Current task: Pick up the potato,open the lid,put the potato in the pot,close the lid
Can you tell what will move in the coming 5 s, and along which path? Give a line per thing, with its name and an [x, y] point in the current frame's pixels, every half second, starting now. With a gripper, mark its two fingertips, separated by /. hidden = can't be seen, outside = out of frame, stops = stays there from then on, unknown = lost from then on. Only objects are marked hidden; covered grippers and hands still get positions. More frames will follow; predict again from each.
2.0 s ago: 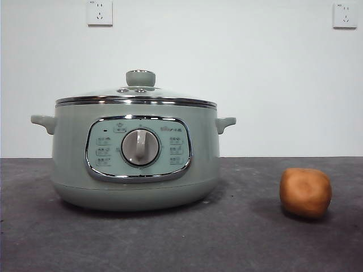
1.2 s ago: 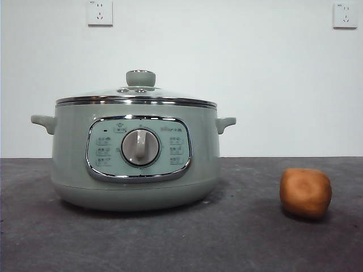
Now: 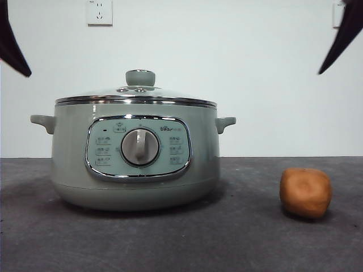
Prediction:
orange-brown potato: [305, 193] [305, 193] [305, 193] [316, 194] [332, 155] [350, 57] [348, 34] [266, 36] hidden hidden hidden
glass lid with green knob: [137, 94] [137, 94] [137, 94] [137, 94] [137, 94] [137, 94] [136, 93] [90, 71] [34, 59] [8, 60] [18, 60]
left gripper: [28, 76]/[31, 73] [2, 66]/[50, 33] [42, 74]/[85, 41] [86, 79]/[128, 51] [117, 76]/[157, 58] [124, 84]/[158, 75] [126, 85]/[153, 81] [82, 58]/[107, 57] [27, 41]/[52, 45] [0, 39]/[25, 47] [10, 40]/[35, 46]
right gripper: [319, 74]/[362, 99] [274, 148]/[350, 167] [270, 186]/[343, 199] [289, 190]/[342, 191] [306, 147]/[354, 150] [330, 40]/[361, 53] [329, 18]/[362, 33] [245, 26]/[288, 43] [160, 71]/[199, 86] [124, 123]/[167, 132] [122, 136]/[170, 144]

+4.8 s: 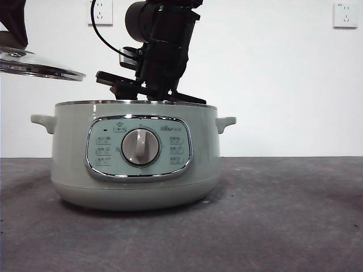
glass lid with green knob: [8, 60] [35, 60] [88, 69] [128, 86] [138, 93] stops
left gripper: [0, 39]/[26, 46] [26, 43]/[52, 45] [80, 55]/[106, 55] [120, 76]/[146, 74] [128, 86]/[155, 83] [114, 54]/[155, 41] [60, 16]/[103, 0] [78, 6]/[120, 0] [51, 15]/[91, 0] outside outside

